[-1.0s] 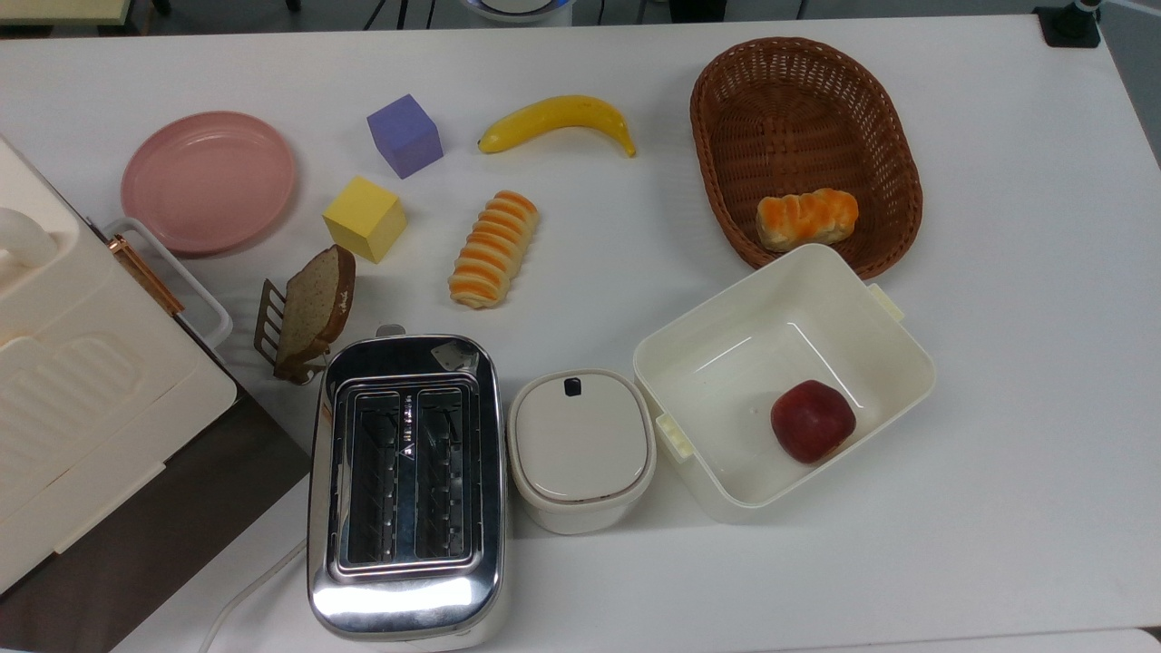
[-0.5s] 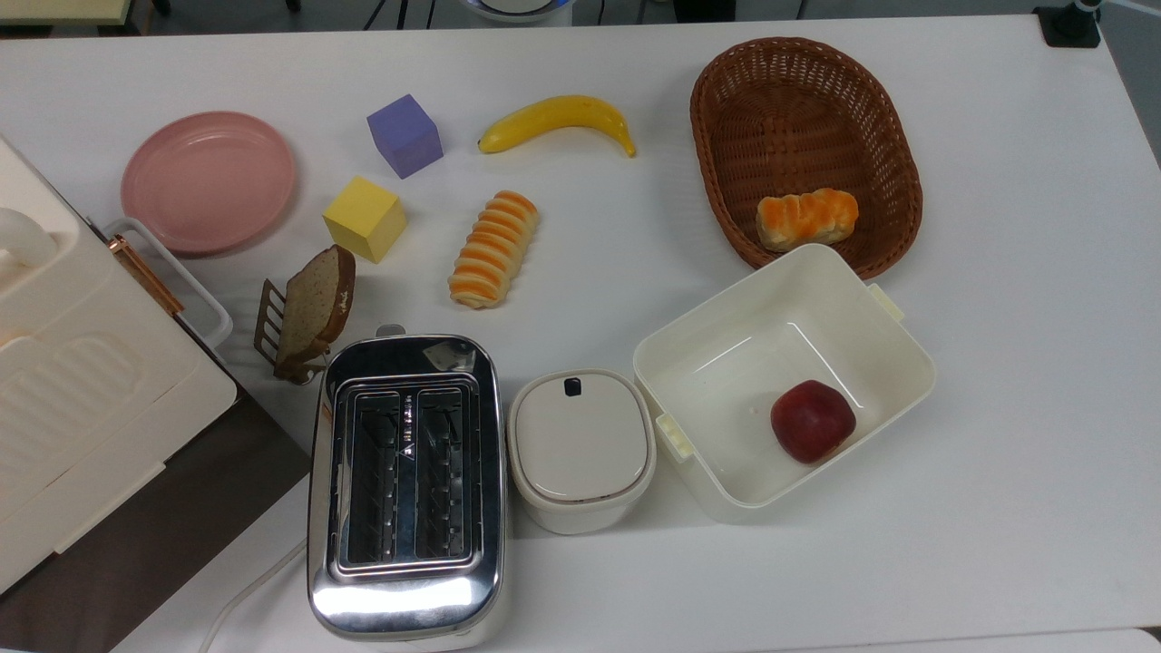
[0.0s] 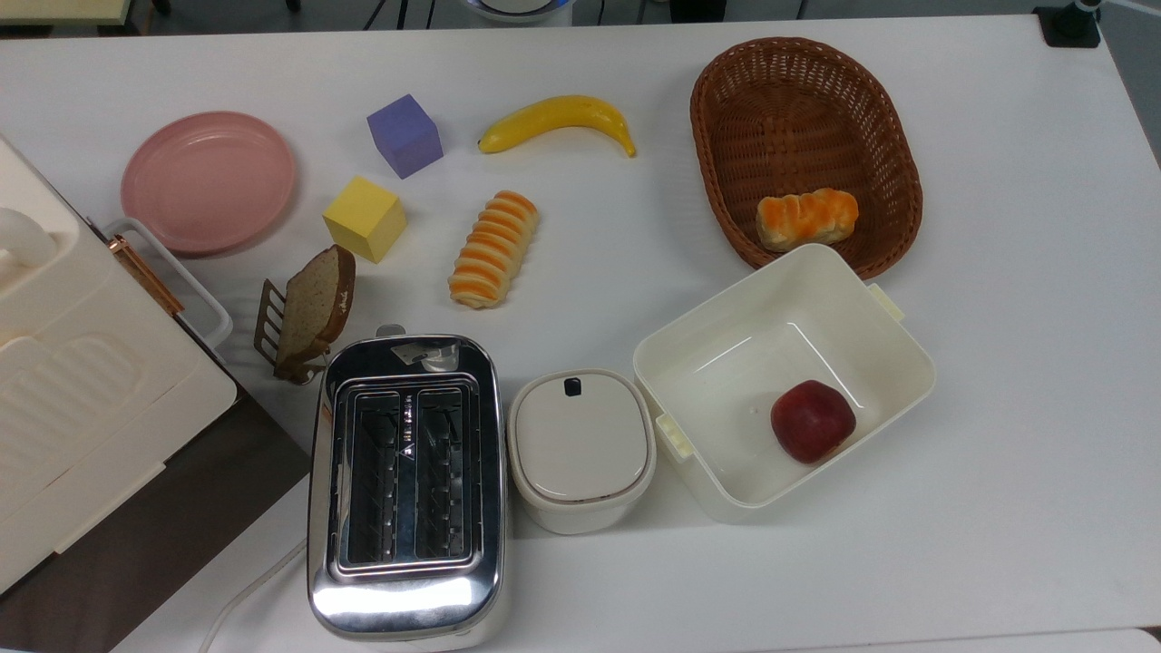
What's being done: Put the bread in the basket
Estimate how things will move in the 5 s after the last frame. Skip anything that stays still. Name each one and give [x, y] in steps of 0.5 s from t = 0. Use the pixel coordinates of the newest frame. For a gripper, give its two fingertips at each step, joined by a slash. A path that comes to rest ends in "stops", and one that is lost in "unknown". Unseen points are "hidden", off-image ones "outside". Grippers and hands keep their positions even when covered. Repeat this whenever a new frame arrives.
gripper: outside outside outside outside outside [372, 10]/[471, 16] [384, 77]/[478, 84] [437, 137]/[521, 149] [435, 189]/[510, 210] [432, 207]/[504, 229] [430, 234]/[502, 258]

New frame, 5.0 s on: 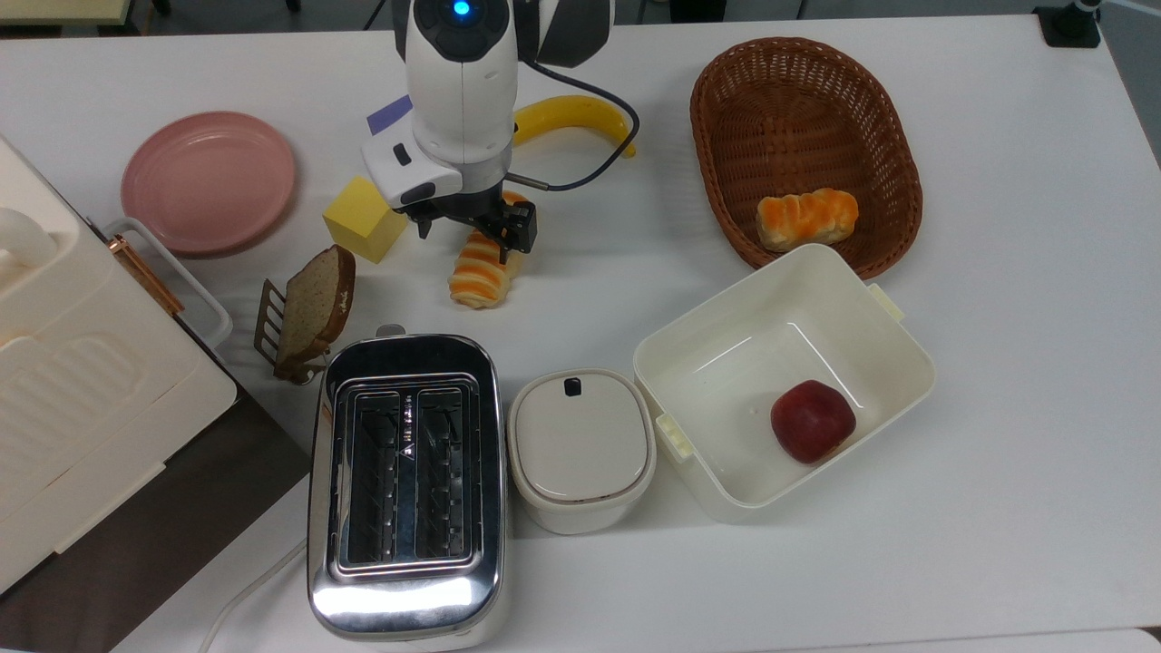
long striped bread roll: [493, 249] [493, 249] [493, 249] [494, 251] [503, 234] [626, 142] [766, 59] [797, 47] [764, 178] stops
gripper: [431, 235]/[503, 259] [439, 242]/[512, 265] [453, 261]/[521, 281] [474, 274]/[497, 280] [488, 260]/[499, 263] [612, 165]/[624, 167] [769, 77]/[781, 77] [799, 70]/[815, 70] [772, 61]/[849, 60] [677, 78]/[764, 89] outside/[440, 32]

